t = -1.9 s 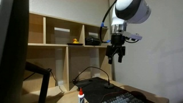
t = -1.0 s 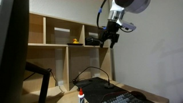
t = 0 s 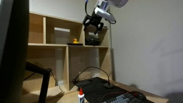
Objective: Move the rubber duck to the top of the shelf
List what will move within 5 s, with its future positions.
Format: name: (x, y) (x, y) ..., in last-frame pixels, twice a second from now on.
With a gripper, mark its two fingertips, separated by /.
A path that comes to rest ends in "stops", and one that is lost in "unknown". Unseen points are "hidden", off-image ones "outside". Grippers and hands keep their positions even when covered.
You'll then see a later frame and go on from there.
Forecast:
gripper: (94, 34)/(85, 31) (91, 33)/(81, 29) (84, 34)/(76, 31) (84, 35)/(75, 31) (83, 43)/(75, 40) (81, 35)/(73, 32) (81, 37)/(74, 35) (81, 39)/(74, 36) (81, 42)/(74, 40) (79, 43)/(74, 42) (77, 42)/(76, 42)

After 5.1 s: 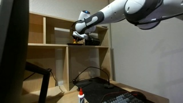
yellow rubber duck: (76, 41) (76, 41) (76, 41) (76, 41) (76, 41) (76, 41) (76, 41) hidden hidden (76, 37) (80, 27)
gripper: (77, 42)/(76, 42) (77, 34)/(76, 34) (82, 32)/(78, 31) (80, 34)/(73, 32) (78, 39)/(70, 36) (80, 42)/(72, 40) (79, 43)/(72, 41) (80, 43)/(73, 42) (79, 43)/(75, 42) (76, 37)/(73, 36) (83, 29)/(79, 28)

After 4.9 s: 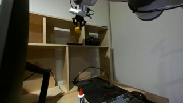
yellow rubber duck: (78, 29) (86, 21) (94, 12) (93, 12) (87, 16) (85, 17) (82, 18) (82, 19) stops
gripper: (80, 30)/(77, 29) (93, 28)/(90, 27) (96, 13)/(93, 11) (95, 13)/(92, 11) (89, 17)/(86, 16) (89, 17)/(86, 16) (84, 19)/(81, 17) (84, 20)/(81, 18) (84, 21)/(81, 19) stops

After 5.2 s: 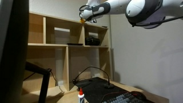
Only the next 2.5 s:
yellow rubber duck: (83, 21) (84, 26) (95, 82) (94, 98) (92, 99) (91, 99)
gripper: (85, 21)/(81, 19) (87, 21)/(81, 16) (88, 17)/(83, 11) (92, 18)/(88, 12) (97, 18)/(92, 12) (96, 18)/(92, 12)

